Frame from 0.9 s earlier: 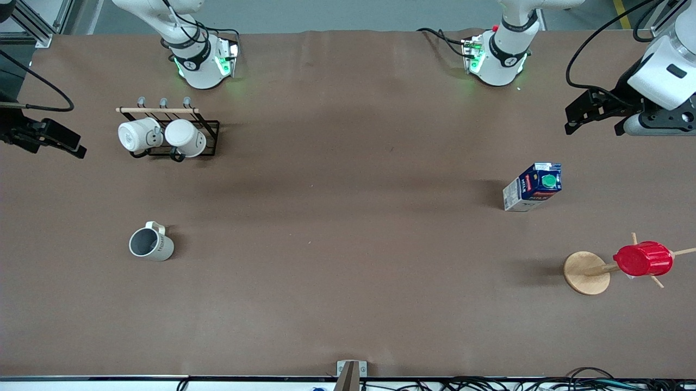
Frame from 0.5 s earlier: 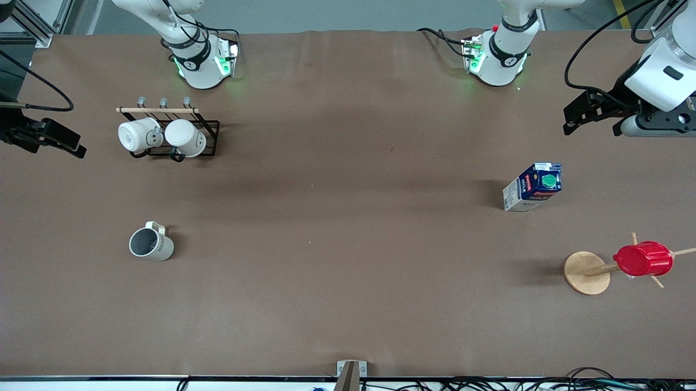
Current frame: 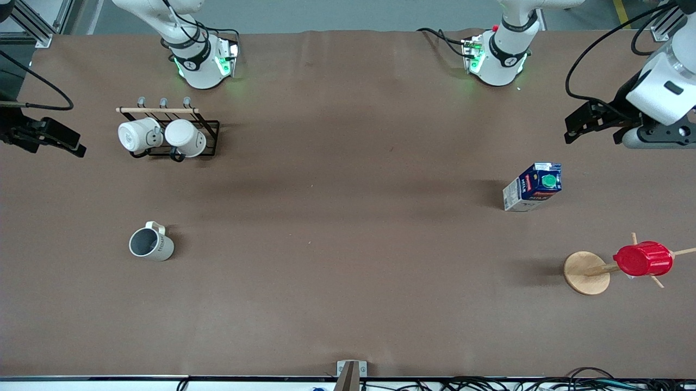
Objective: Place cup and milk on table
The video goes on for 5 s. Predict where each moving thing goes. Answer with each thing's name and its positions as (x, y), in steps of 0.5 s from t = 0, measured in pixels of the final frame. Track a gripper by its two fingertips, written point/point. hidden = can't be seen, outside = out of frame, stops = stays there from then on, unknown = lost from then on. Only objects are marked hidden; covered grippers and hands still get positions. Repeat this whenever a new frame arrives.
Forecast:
grey mug: (151, 242) (151, 242) (151, 242) (151, 242) (151, 242) (152, 242) (159, 240) (237, 225) (305, 214) (336, 211) (341, 210)
blue and white milk carton: (532, 187) (532, 187) (532, 187) (532, 187) (532, 187) (532, 187) (530, 188) (516, 197) (490, 202) (455, 199) hidden
robot's left gripper: (568, 140)/(613, 140) (569, 169)/(609, 166) (546, 187)/(580, 184) (540, 189)/(572, 185) (533, 189)/(564, 186) (528, 188)/(559, 185) (531, 188)/(552, 186) (530, 194)/(552, 192) (493, 193)/(516, 194) (427, 181)/(450, 182) (395, 186)/(417, 187)
robot's right gripper: (39, 149)/(82, 153) (35, 156)/(78, 158) (67, 224)/(104, 222) (101, 252)/(134, 246) (119, 250)/(149, 243) (136, 248)/(143, 246) (139, 247)/(140, 247) (219, 234)/(221, 234) (295, 217)/(297, 217) (328, 212)/(329, 212) (338, 205)/(339, 205)

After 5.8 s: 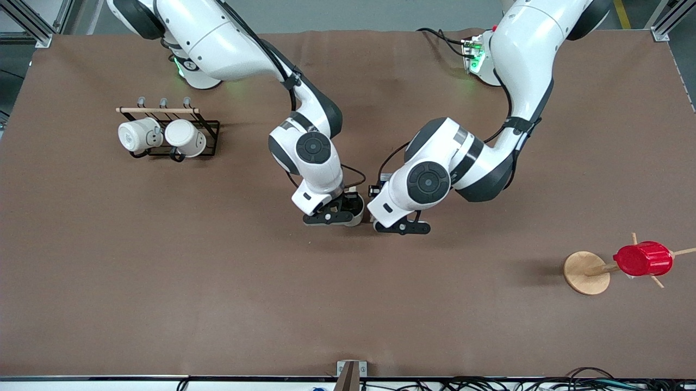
robot's left gripper: (380, 193)/(402, 194) (380, 194)/(403, 196) (376, 194)/(407, 197) (376, 193)/(412, 196) (452, 198)/(493, 196) (494, 178)/(536, 179) (556, 159)/(600, 164) (569, 144)/(617, 149) (561, 144)/(607, 146) (553, 149)/(597, 152) (559, 147)/(603, 149)
robot's right gripper: (327, 211)/(346, 210) (269, 212)/(304, 215) (117, 214)/(155, 226) (37, 165)/(81, 175) (19, 146)/(65, 153) (26, 143)/(72, 149) (27, 143)/(73, 148) (31, 143)/(77, 148) stops

